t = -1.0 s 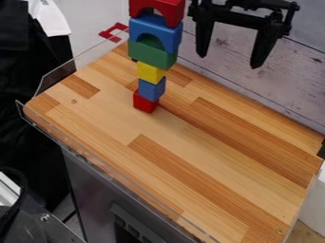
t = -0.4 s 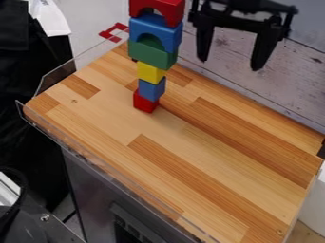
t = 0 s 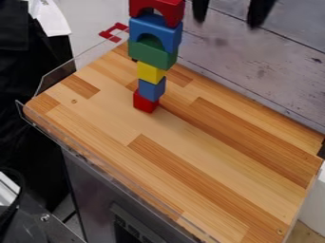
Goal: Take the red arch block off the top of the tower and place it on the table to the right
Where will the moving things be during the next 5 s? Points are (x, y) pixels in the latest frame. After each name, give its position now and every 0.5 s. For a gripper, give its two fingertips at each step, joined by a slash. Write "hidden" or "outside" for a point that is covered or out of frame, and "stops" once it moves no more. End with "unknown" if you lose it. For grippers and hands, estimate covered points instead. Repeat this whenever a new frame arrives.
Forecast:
red arch block: (157, 7) (157, 7) (157, 7) (157, 7) (157, 7) (157, 7) (157, 7) (158, 6) (180, 10) (235, 49) (255, 127)
black robot gripper: (199, 21)/(253, 27) outside outside outside outside outside (141, 8)/(170, 1) (146, 12)/(165, 2) outside (218, 49)/(251, 44) (237, 125)/(272, 128)

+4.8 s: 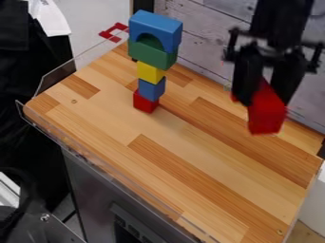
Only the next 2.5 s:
red arch block: (260, 103) (248, 150) (239, 151) (230, 152) stops
black robot gripper: (243, 103)/(276, 103) (230, 146)/(265, 154) (222, 150)/(254, 159) (213, 154)/(244, 164) (218, 115)/(262, 126) (209, 59)/(261, 67)

